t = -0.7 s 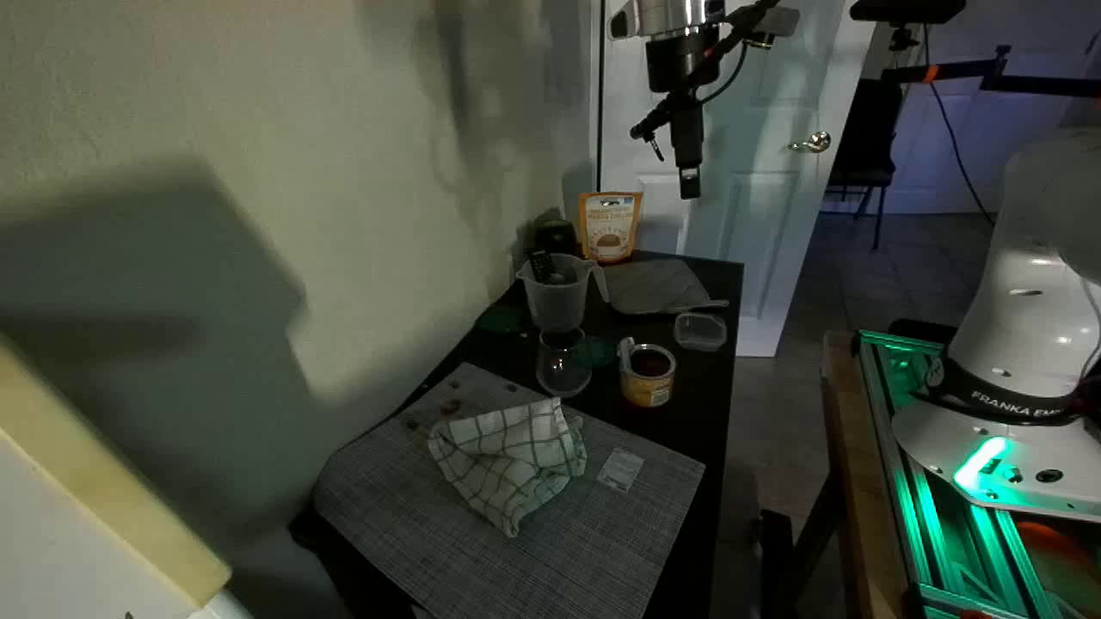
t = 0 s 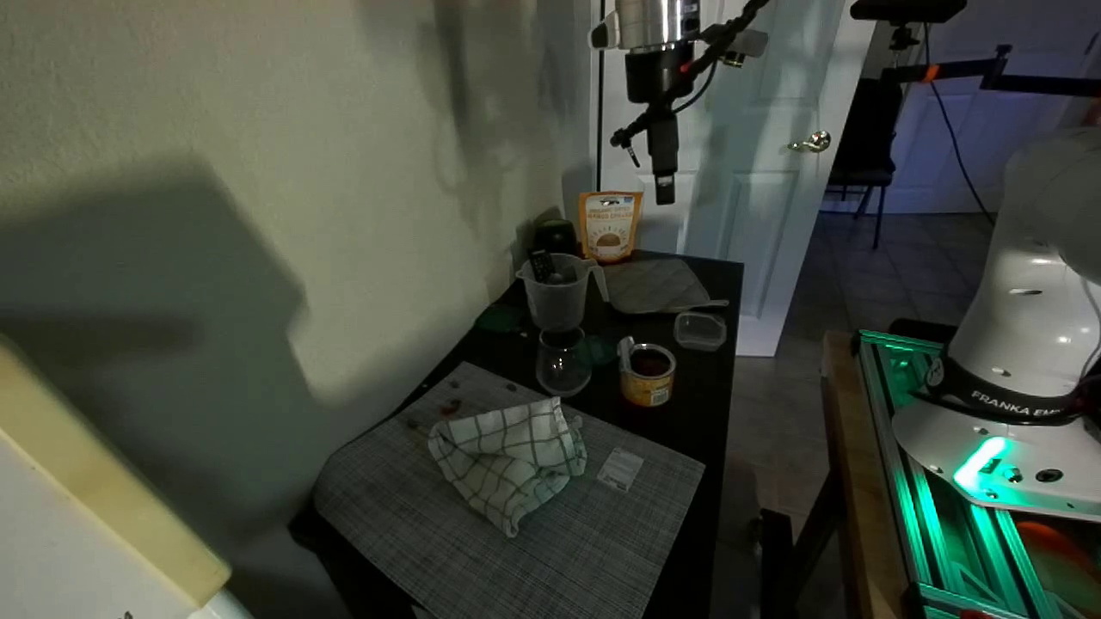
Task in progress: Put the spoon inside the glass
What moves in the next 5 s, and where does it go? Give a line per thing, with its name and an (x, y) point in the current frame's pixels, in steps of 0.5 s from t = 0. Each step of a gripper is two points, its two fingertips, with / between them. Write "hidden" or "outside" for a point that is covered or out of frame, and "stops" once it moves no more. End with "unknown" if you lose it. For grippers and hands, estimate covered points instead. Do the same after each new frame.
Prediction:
metal spoon: (557, 296) (557, 296) (557, 296) (557, 296) (557, 296) (557, 296) (558, 296) (561, 285) (567, 254) (573, 222) (582, 234)
gripper: (663, 180)/(666, 203) (594, 212)/(597, 229) (568, 220)/(571, 236) (561, 253)/(571, 269) (555, 253)/(562, 274) (562, 267)/(566, 279) (566, 268)/(570, 278) (566, 274)/(567, 275) (576, 234)/(576, 234) (579, 178)/(580, 178) (582, 192)/(583, 192)

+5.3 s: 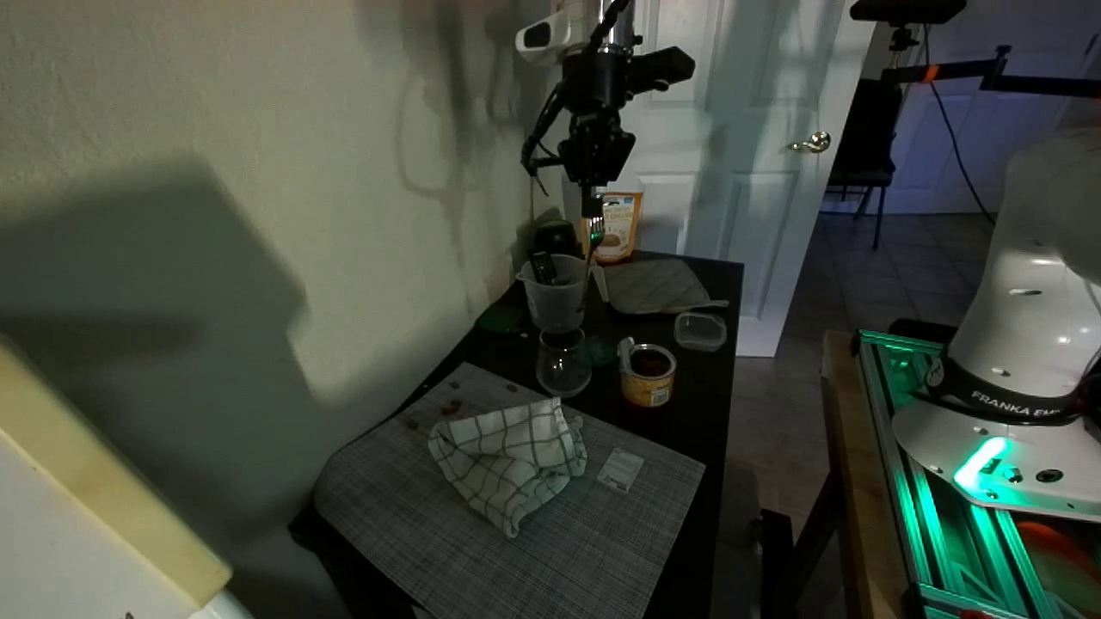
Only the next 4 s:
metal spoon: (590, 256) (592, 280) (571, 303) (563, 328) (562, 331) (561, 333) (558, 344) stops
gripper: (593, 217)/(594, 217) (596, 239)/(597, 239) (574, 262)/(575, 262) (565, 291)/(565, 291) (561, 302)/(562, 303) (562, 307)/(563, 308) (557, 300)/(568, 306) (558, 240)/(575, 253) (568, 227)/(572, 246)

